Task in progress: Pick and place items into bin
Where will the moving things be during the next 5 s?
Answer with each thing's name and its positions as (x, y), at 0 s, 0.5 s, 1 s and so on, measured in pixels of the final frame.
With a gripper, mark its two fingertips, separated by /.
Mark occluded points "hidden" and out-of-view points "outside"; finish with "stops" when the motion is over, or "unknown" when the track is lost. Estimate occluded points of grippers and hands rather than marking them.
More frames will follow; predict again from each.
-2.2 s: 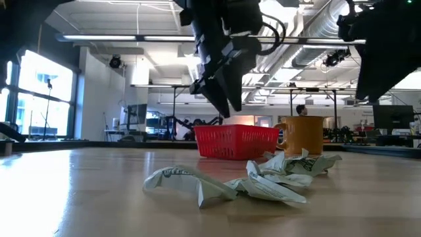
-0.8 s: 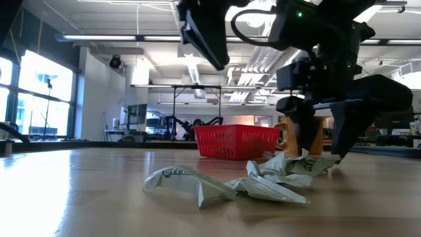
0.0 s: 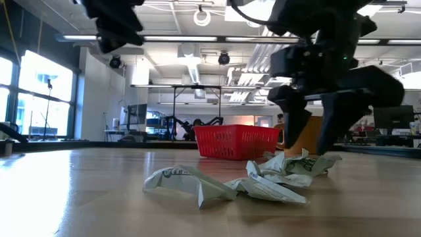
crumpled banknote: (189, 184) (189, 184) (189, 184) (189, 184) (189, 184) (189, 184) (189, 184) (189, 184) (189, 184) (189, 184) (196, 172)
robot's left gripper: (144, 45)/(144, 28) (126, 45)/(126, 25) (122, 44)/(121, 23) (119, 45)/(119, 22) (115, 65)/(116, 40) (154, 69)/(124, 28) (198, 108)/(178, 91) (216, 98)/(209, 83) (208, 110)/(172, 92) (200, 155)/(157, 157) (180, 184)/(156, 192)
robot's right gripper: (315, 154)/(287, 147) (323, 175)/(292, 168) (325, 162)/(324, 162) (237, 93)/(238, 93) (269, 86)/(262, 91) (368, 82)/(341, 85) (398, 81)/(363, 83) (399, 84)/(366, 85) (391, 84)/(361, 84) (385, 85)/(358, 84) (374, 89)/(351, 87)

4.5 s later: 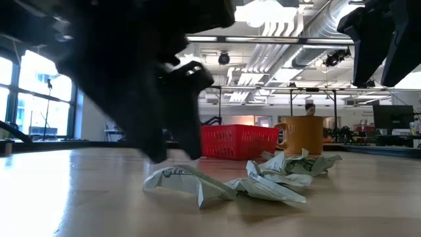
crumpled banknote: (189, 184) (196, 172) (197, 154) (213, 122) (241, 96) hidden hidden hidden hidden hidden hidden
crumpled banknote: (278, 159) (278, 159) (278, 159) (278, 159) (278, 159) (278, 159) (278, 159) (279, 158) (283, 129) (253, 101) (226, 113)
robot's left gripper: (200, 155)/(157, 157) (180, 184)/(156, 192) (163, 182)/(157, 184) (207, 105)/(206, 104) (229, 114)/(232, 111) (175, 95)/(177, 87) (105, 87)/(111, 78) (104, 89)/(109, 80) (106, 87)/(112, 78) (113, 83)/(119, 73) (113, 83)/(119, 72)
robot's right gripper: (385, 85)/(358, 84) (374, 89)/(351, 87) (368, 90)/(347, 87) (375, 90)/(351, 87) (380, 84)/(359, 84) (323, 119)/(324, 118) (270, 143)/(286, 147) (279, 169)/(290, 168) (298, 159)/(299, 159) (242, 86)/(243, 86) (232, 96)/(240, 100)

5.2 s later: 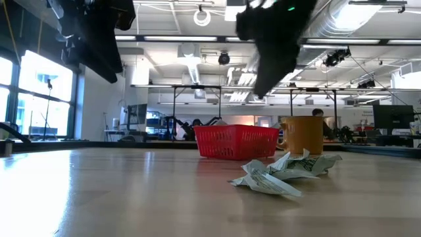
crumpled banknote: (296, 161) (296, 161) (293, 164) (290, 164) (289, 164) (282, 166) (270, 165) (258, 165) stops
crumpled banknote: (281, 165) (281, 165) (278, 165) (274, 165) (274, 165) (268, 164) (245, 163) (225, 163) stops
crumpled banknote: (313, 166) (313, 166) (310, 165) (317, 166) (318, 166) (325, 167) stops
robot's left gripper: (115, 82)/(122, 71) (121, 79)/(128, 67) (122, 79)/(128, 67) (122, 79)/(128, 67) (123, 79)/(129, 67) (123, 79)/(130, 67) (124, 79)/(131, 67) (124, 79)/(132, 67) (126, 78)/(133, 67) (129, 77)/(137, 65) (133, 74)/(141, 61)
robot's right gripper: (252, 92)/(257, 96) (318, 123)/(295, 119) (305, 157)/(282, 149) (294, 154)/(284, 154) (288, 145)/(269, 139) (303, 162)/(267, 149) (286, 168)/(263, 161) (278, 166)/(276, 166) (267, 113)/(267, 113) (286, 130)/(266, 130) (284, 127)/(258, 126)

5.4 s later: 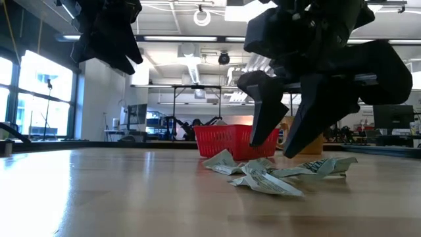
crumpled banknote: (257, 166) (259, 163) (270, 163) (237, 116) hidden hidden hidden hidden hidden hidden hidden
robot's left gripper: (133, 74)/(142, 61) (134, 74)/(143, 62) (135, 74)/(143, 62) (135, 73)/(144, 61) (135, 74)/(143, 63) (134, 74)/(140, 63) (135, 72)/(143, 59) (165, 60)/(172, 32) (211, 99)/(207, 81) (235, 109)/(220, 111) (234, 159)/(214, 166)
robot's right gripper: (284, 152)/(254, 145) (273, 171)/(247, 164) (280, 171)/(272, 169) (248, 107)/(248, 107) (254, 120)/(254, 120) (256, 124)/(257, 121) (284, 119)/(279, 113) outside/(397, 157) outside outside (417, 167)/(381, 152)

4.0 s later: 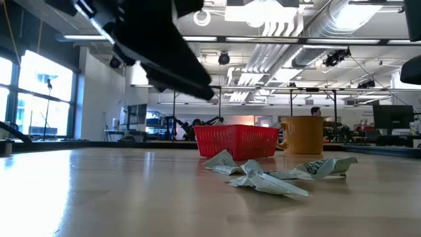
crumpled banknote: (224, 163) (225, 162) (226, 161) (231, 156) (239, 114) (231, 120) (228, 121) stops
crumpled banknote: (327, 168) (327, 168) (327, 168) (327, 168) (327, 168) (327, 168) (327, 168) (327, 168) (316, 154) (288, 119) (266, 91)
robot's left gripper: (211, 99)/(207, 81) (235, 109)/(220, 111) (234, 159)/(214, 166) (225, 170)/(219, 173) (236, 104)/(235, 104) (225, 123)/(227, 121) (201, 91)/(209, 84) (149, 99)/(141, 90) (123, 100)/(114, 91) (121, 101)/(113, 93) (98, 93)/(95, 85)
robot's right gripper: outside outside (417, 167)/(381, 152) (398, 164)/(370, 150) outside/(394, 138) (399, 127)/(378, 114) (365, 144)/(360, 139) (377, 150)/(339, 143) (357, 186)/(312, 172) (315, 160)/(313, 160) (264, 96)/(265, 96)

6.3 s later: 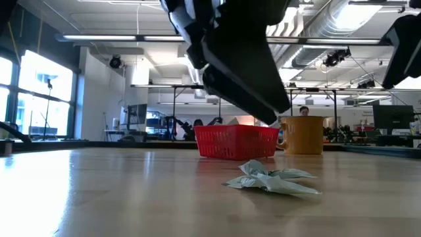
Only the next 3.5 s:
crumpled banknote: (274, 172) (262, 171) (251, 170) (246, 129) (243, 104) hidden hidden hidden
crumpled banknote: (272, 184) (272, 184) (272, 184) (272, 184) (272, 184) (272, 184) (269, 182) (257, 178)
robot's left gripper: (271, 124)/(285, 110) (286, 171)/(305, 173) (266, 181)/(267, 182) (257, 85)/(257, 85) (238, 125)/(239, 124) (223, 103)/(227, 98) (276, 100)/(237, 98) (295, 171)/(278, 186)
robot's right gripper: (408, 73)/(385, 84) (395, 80)/(378, 88) (386, 85)/(373, 91) (372, 90)/(365, 94) (404, 86)/(393, 96) (367, 79)/(357, 93) (389, 101)/(368, 110) outside/(420, 108)

